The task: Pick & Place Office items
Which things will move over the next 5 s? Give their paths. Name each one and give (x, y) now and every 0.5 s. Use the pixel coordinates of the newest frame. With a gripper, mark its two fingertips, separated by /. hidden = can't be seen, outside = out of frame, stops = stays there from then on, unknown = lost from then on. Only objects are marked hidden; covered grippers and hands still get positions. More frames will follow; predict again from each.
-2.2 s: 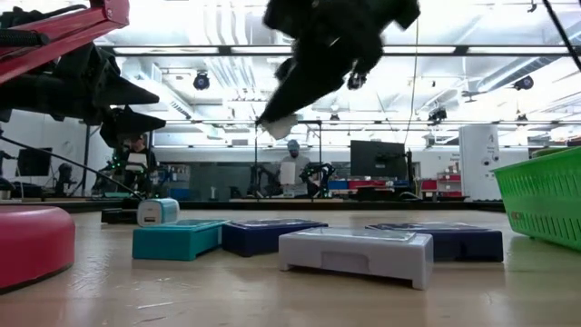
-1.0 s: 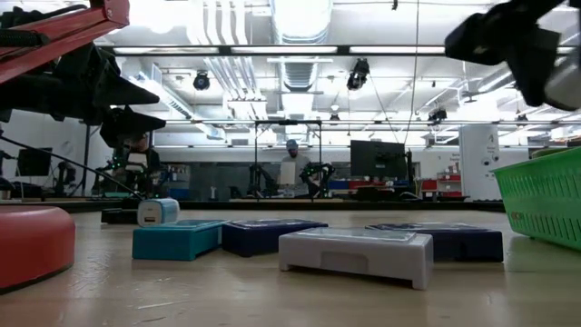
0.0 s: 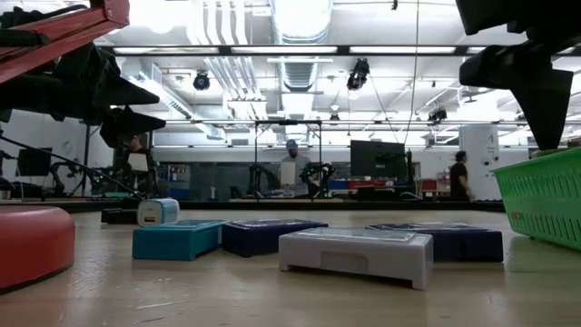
teal and white USB charger: (158, 213) (158, 213) (158, 213) (158, 213) (158, 213) (158, 213) (158, 213) (158, 211) (158, 206) (148, 206) (146, 206)
robot's right gripper: outside/(556, 150) outside/(547, 140) (420, 64)/(393, 67) (298, 80)/(305, 87) (280, 142)/(290, 144) (209, 176)/(226, 172) (169, 176)/(191, 175) (150, 191)/(173, 188) (147, 214)/(169, 211) stops

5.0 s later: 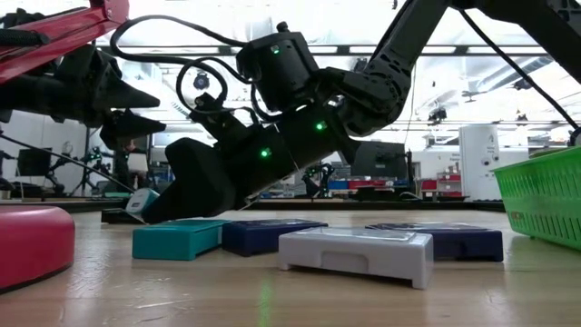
teal and white USB charger: (146, 206) (146, 206) (142, 210) (138, 213) (138, 213) (130, 213) (125, 213) stops
robot's right gripper: (147, 215)/(167, 212) (147, 215)/(167, 212) (148, 215)/(167, 211) (147, 206)/(166, 202) (135, 179)/(154, 177) (129, 194)/(146, 191) (127, 199)/(145, 195) (132, 210)/(150, 207) (135, 214)/(150, 211) (139, 215)/(149, 213) (144, 217)/(147, 216)

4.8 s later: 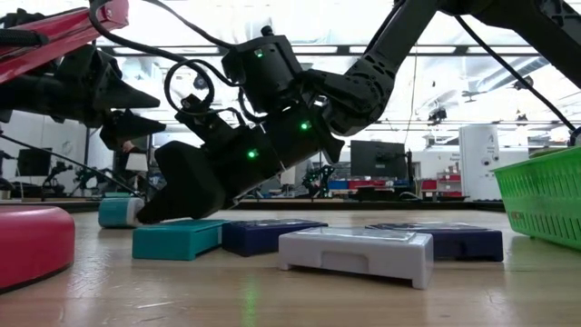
robot's right gripper: (142, 215)/(147, 214) (144, 217)/(147, 216) (153, 222)/(155, 221) (168, 211)/(170, 210) (197, 192)/(198, 192) (302, 137)/(302, 137) (356, 127)/(356, 127) (352, 117)/(350, 122) (368, 124)/(361, 130) (375, 135)/(370, 138) (371, 131)/(365, 135)

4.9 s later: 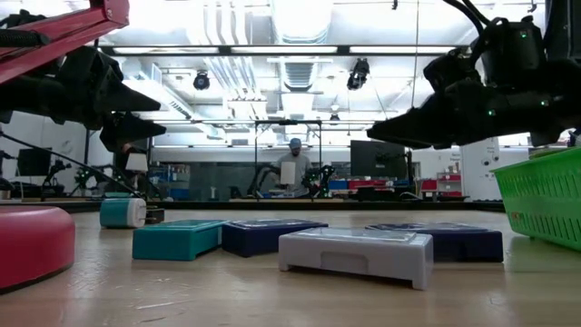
teal and white USB charger: (123, 213) (123, 213) (123, 213) (123, 213) (123, 213) (123, 213) (123, 213) (123, 213) (123, 213) (133, 212) (140, 213)
small black box: (132, 216) (132, 216) (132, 216) (132, 216) (132, 216) (132, 216) (132, 216) (135, 216) (140, 216) (156, 215) (172, 215)
robot's left gripper: (165, 132)/(160, 110) (166, 130)/(160, 112) (167, 120)/(152, 102) (163, 157)/(150, 142) (163, 157)/(143, 140) (164, 163)/(129, 141) (148, 192)/(108, 172) (145, 214)/(106, 200) (149, 217)/(108, 206) (168, 214)/(130, 209) (197, 215)/(163, 211)

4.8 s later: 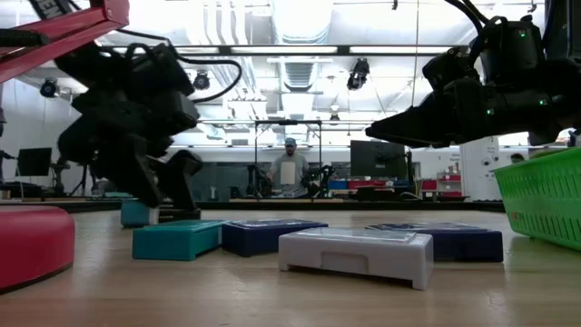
teal and white USB charger: (140, 213) (140, 213) (140, 213) (140, 213) (140, 213) (140, 213) (142, 212) (163, 199) (214, 155) (267, 149) (310, 126)
robot's left gripper: (189, 217)/(154, 213) (201, 191)/(167, 187) (160, 210)/(118, 202) (161, 210)/(118, 202) (175, 225)/(136, 222) (164, 224)/(132, 222) (157, 226)/(140, 225) (171, 219)/(154, 218) (234, 161)/(221, 161) (278, 136)/(269, 134) (329, 148)/(320, 146)

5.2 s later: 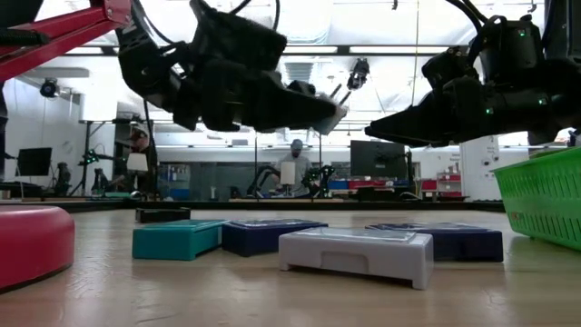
teal and white USB charger: (325, 113) (373, 90) (404, 73) (434, 55) (490, 54) (533, 64) (523, 110) (542, 107) (561, 104) (572, 102) hidden
robot's left gripper: (346, 114)/(336, 113) (395, 86)/(388, 83) (423, 53)/(417, 49) (458, 43)/(455, 38) (516, 43)/(525, 35) (558, 55)/(573, 48) (551, 106)/(555, 107) outside outside outside outside

